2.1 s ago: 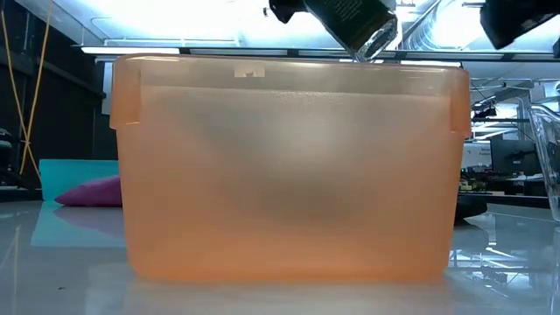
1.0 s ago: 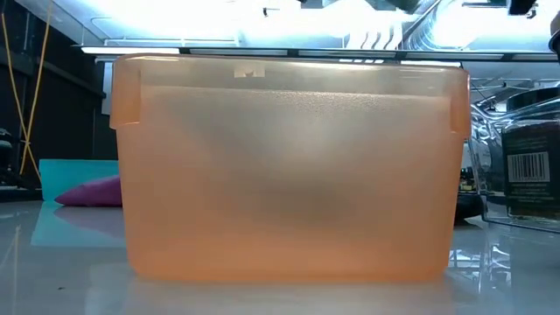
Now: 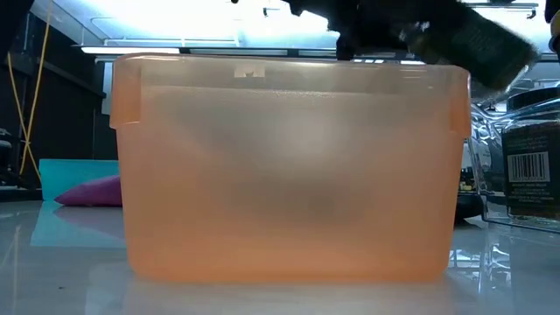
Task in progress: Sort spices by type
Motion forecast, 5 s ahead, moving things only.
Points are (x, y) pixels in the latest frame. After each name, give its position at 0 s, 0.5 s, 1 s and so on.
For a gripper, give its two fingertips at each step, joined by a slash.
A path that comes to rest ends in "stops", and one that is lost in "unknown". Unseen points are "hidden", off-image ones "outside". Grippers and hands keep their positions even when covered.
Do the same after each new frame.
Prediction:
clear plastic container: (523, 164) (516, 164) (504, 165) (499, 165) (499, 165) (499, 165) (499, 165) (501, 165) (510, 165) (528, 164) (528, 164)
green-labelled glass spice jar: (471, 45) (468, 68) (457, 88) (459, 109) (463, 141) (468, 164) (474, 164) (478, 163) (495, 161) (533, 160) (533, 160)
green-labelled glass spice jar: (536, 156) (532, 157) (517, 160) (516, 160) (520, 160) stops
left gripper: (431, 26)/(411, 51) (442, 44)/(417, 69) (444, 61)/(417, 82) (450, 71)/(422, 89) (453, 69)/(423, 91) (435, 45)/(412, 76) (299, 60)/(302, 70) (207, 78)/(224, 76) (162, 88)/(186, 81) stops
right gripper: outside outside (495, 80)/(537, 66) (483, 95)/(509, 73) (481, 103)/(496, 88) (482, 95)/(493, 90) (409, 53)/(422, 47) (388, 81)/(406, 78) (395, 104)/(415, 104) (420, 92)/(436, 89) outside

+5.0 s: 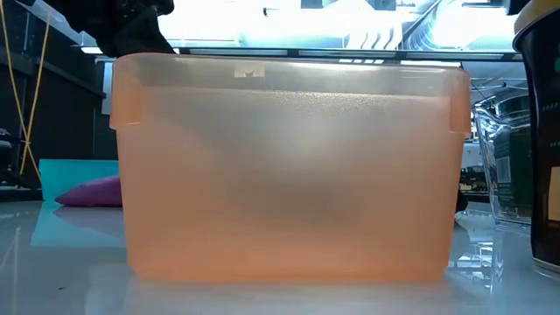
right gripper: outside (444, 28)/(506, 54) (461, 27)/(511, 45) (481, 13)/(523, 26) outside (534, 95)/(553, 91) (534, 101)/(553, 96) (533, 99)/(552, 95) (532, 97)/(551, 93) (531, 95)/(550, 91) (489, 75)/(504, 73)

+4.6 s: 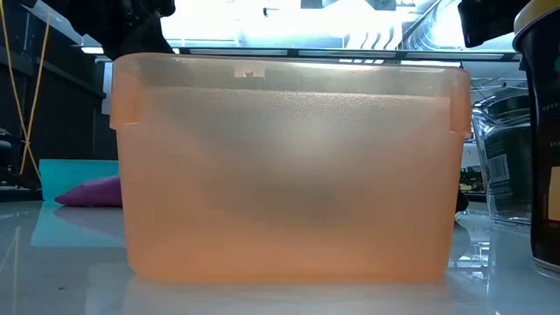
translucent orange bin: (290, 168) (290, 168) (290, 168) (290, 168) (290, 168) (290, 168) (290, 168) (290, 168) (290, 168) (255, 169) (215, 170)
left gripper: (162, 88)/(185, 81) outside outside outside outside outside outside outside outside (217, 89)/(243, 75) (178, 103)/(201, 97)
right gripper: (530, 94)/(549, 91) (479, 70)/(493, 68) (428, 46)/(437, 45) (403, 58)/(411, 58) (399, 62)/(406, 63) (398, 62)/(405, 63) (397, 62)/(405, 63) (409, 53)/(417, 54) (424, 41)/(432, 42) (428, 31)/(435, 32) (419, 25)/(426, 28)

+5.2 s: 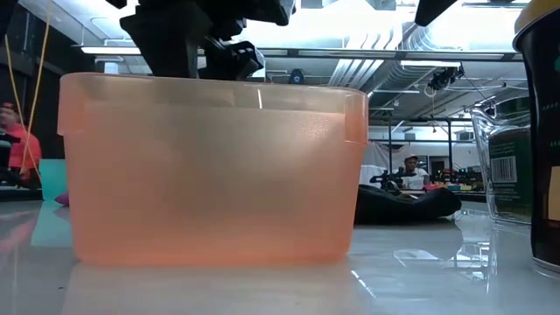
translucent orange bin: (212, 170) (212, 170) (212, 170) (212, 170) (212, 170) (212, 170) (212, 170) (213, 170) (227, 171) stops
dark spice bottle with yellow lid: (549, 136) (549, 136) (549, 136) (549, 136) (548, 136) (409, 45) (295, 60) (284, 123) hidden hidden hidden
left gripper: (173, 98)/(196, 94) (231, 47)/(237, 45) outside outside outside outside outside (51, 20)/(55, 18) (84, 27)/(90, 24) (145, 48)/(161, 38) (171, 86)/(200, 80)
right gripper: (417, 24)/(423, 26) (420, 6)/(431, 27) (463, 13)/(473, 25) (493, 21)/(502, 25) (518, 114)/(558, 96) (394, 9)/(437, 13) (293, 31)/(326, 26) (278, 96)/(312, 88) (299, 101)/(322, 96) (328, 23)/(334, 58) (329, 7)/(350, 49)

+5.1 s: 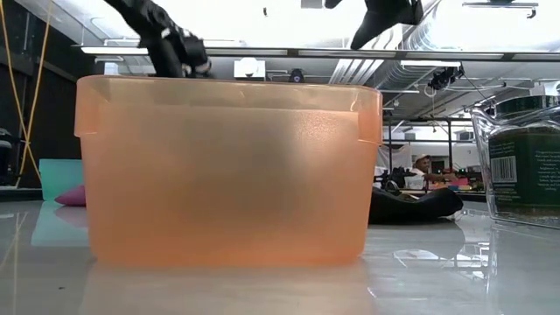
dark spice bottle with yellow lid: hidden hidden hidden hidden hidden hidden (208, 84) hidden (256, 50) (249, 126) (251, 152)
left gripper: (175, 94)/(207, 89) (185, 104)/(215, 100) (189, 109)/(218, 107) (189, 114)/(215, 111) (194, 114)/(215, 111) (194, 98)/(215, 94) (201, 77)/(220, 75) outside outside (247, 94)/(261, 79) (254, 64)/(260, 57)
right gripper: (328, 7)/(353, 49) (341, 24)/(362, 57) (347, 35)/(367, 62) (344, 36)/(366, 62) (340, 37)/(364, 61) (339, 40)/(365, 61) (376, 51)/(404, 64) (456, 40)/(481, 50) (499, 11)/(510, 31) (491, 3)/(505, 25) (487, 2)/(498, 23)

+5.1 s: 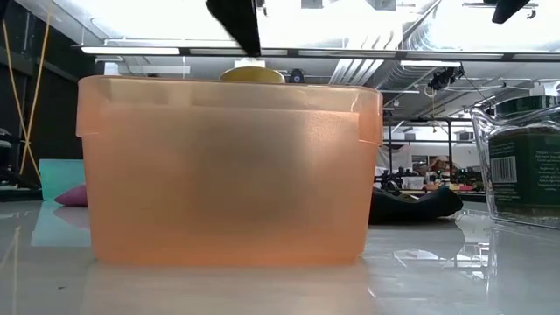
left gripper: (255, 57)/(260, 52) (151, 49)/(198, 45) (127, 71)/(164, 65) (138, 86)/(153, 78) (136, 84)/(147, 75) (136, 84)/(147, 75) (136, 84)/(147, 75) (136, 84)/(147, 75) (134, 83)/(145, 74) (130, 79)/(142, 72) (127, 76)/(138, 69)
right gripper: (487, 3)/(497, 23) (468, 18)/(476, 29) (439, 17)/(446, 22) (422, 41)/(455, 48) (420, 83)/(487, 96) (430, 85)/(467, 111) (426, 97)/(468, 132) (432, 94)/(469, 128) (445, 72)/(468, 117) (448, 71)/(469, 116) (450, 71)/(469, 116)

